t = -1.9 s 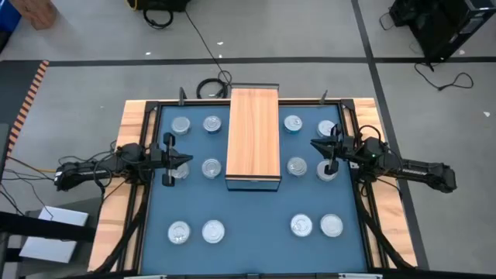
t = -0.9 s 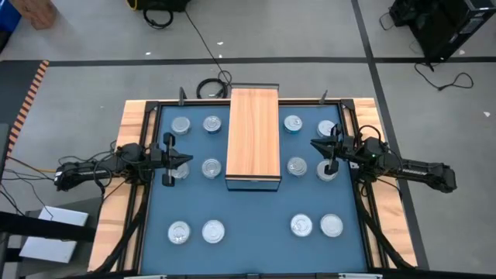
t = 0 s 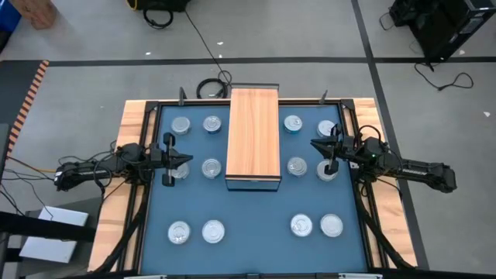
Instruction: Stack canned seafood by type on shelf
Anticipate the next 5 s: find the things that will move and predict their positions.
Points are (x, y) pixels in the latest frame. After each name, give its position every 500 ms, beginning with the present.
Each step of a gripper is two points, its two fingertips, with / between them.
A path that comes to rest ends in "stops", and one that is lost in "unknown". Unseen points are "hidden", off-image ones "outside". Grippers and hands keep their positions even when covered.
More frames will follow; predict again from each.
silver-lidded seafood can: (326, 129) (326, 129) (326, 129) (326, 129) (326, 129) (327, 129) (328, 129) (326, 129) (318, 134) (304, 142) (300, 144)
robot's right gripper: (310, 143)/(310, 140) (310, 142)/(311, 140) (315, 135)/(316, 132) (310, 126)/(311, 126) (310, 125)/(314, 122) (321, 127)/(327, 123) (316, 131)/(322, 127) (318, 130)/(320, 129) (311, 135)/(311, 135) (299, 142)/(299, 142) (297, 145)/(297, 145)

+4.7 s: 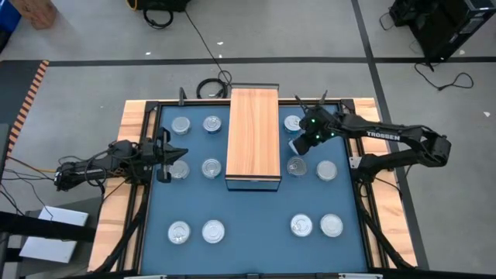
silver-lidded seafood can: (298, 145) (301, 143) (287, 132) (273, 120) (258, 109) (241, 102) hidden hidden (241, 96) stops
robot's right gripper: (295, 145)/(295, 145) (299, 142)/(299, 142) (301, 135)/(301, 135) (292, 121)/(292, 121) (258, 112)/(258, 112) (237, 104)/(237, 104) (236, 105)/(236, 104) (235, 103)/(237, 99) (249, 103)/(249, 103) stops

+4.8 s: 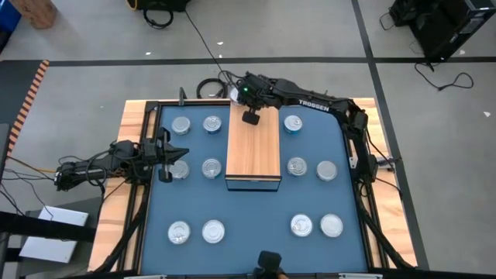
robot's left gripper: (189, 151)/(189, 151) (189, 151)/(189, 151) (189, 151)/(189, 151) (189, 151)/(189, 151) (189, 151)/(189, 151) (189, 151)/(189, 152) (189, 152)/(189, 152) (189, 152)/(189, 152) (191, 153)/(191, 153) (199, 165)/(199, 165) (201, 172)/(201, 172)
robot's right gripper: (249, 101)/(249, 101) (243, 96)/(243, 96) (245, 96)/(245, 96) (248, 97)/(248, 97) (246, 97)/(247, 96) (248, 98)/(248, 98) (257, 109)/(257, 109) (279, 128)/(279, 128) (286, 157)/(286, 156) (297, 180)/(297, 180) (302, 176)/(302, 176)

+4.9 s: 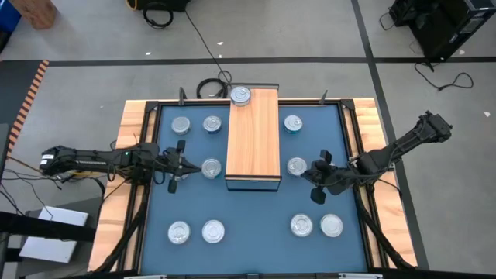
silver-lidded seafood can: (211, 168) (211, 168) (211, 168) (211, 168) (211, 168) (211, 168) (211, 168) (213, 167) (211, 164) (211, 181) (208, 199)
robot's left gripper: (201, 171)/(201, 171) (205, 172)/(205, 172) (212, 173)/(211, 173) (216, 169)/(216, 169) (218, 162)/(218, 162) (206, 173)/(206, 173) (206, 173)/(205, 179) (211, 170)/(210, 176) (210, 173)/(210, 174) (213, 185)/(213, 185) (206, 205)/(206, 205)
robot's right gripper: (301, 176)/(301, 176) (293, 169)/(293, 169) (298, 145)/(298, 145) (297, 141)/(297, 141) (292, 137)/(292, 137) (284, 133)/(284, 133) (283, 127)/(283, 126) (284, 125)/(285, 125) (285, 117)/(285, 117) stops

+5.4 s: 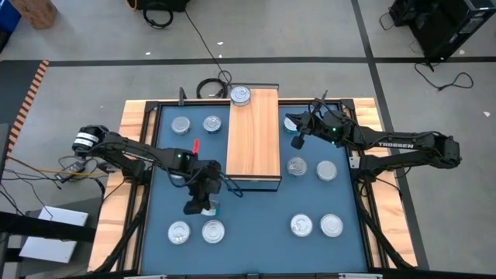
silver-lidded seafood can: (210, 207) (209, 202) (209, 197) (207, 185) (204, 171) (206, 148) (216, 130) (227, 124) (236, 123) (242, 122) (241, 121)
robot's left gripper: (209, 210)/(209, 210) (209, 207)/(209, 207) (210, 200)/(210, 200) (208, 198)/(208, 198) (206, 175)/(206, 175) (209, 150)/(209, 150) (217, 132)/(217, 132) (234, 123)/(234, 123) (244, 127)/(244, 127) (244, 126)/(244, 127) (243, 119)/(243, 122)

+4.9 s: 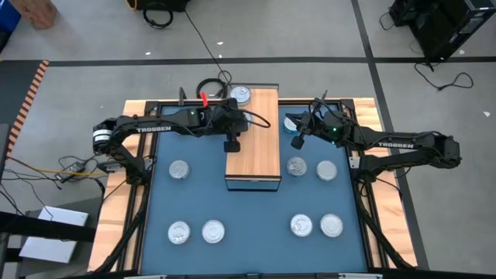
robot's left gripper: (244, 122)/(244, 125) (243, 117)/(243, 118) (248, 119)/(248, 119) (258, 119)/(258, 119) (265, 123)/(265, 123) (266, 144)/(266, 144) (265, 162)/(265, 162) (253, 189)/(253, 189) (249, 205)/(249, 205) (237, 225)/(237, 225) (241, 218)/(241, 218)
robot's right gripper: (285, 115)/(285, 115) (285, 115)/(285, 115) (282, 119)/(283, 119) (280, 122)/(280, 121) (275, 129)/(275, 129) (276, 142)/(277, 141) (277, 157)/(277, 157) (289, 183)/(289, 182) (309, 198)/(309, 198) (319, 212)/(319, 212) (329, 223)/(329, 223)

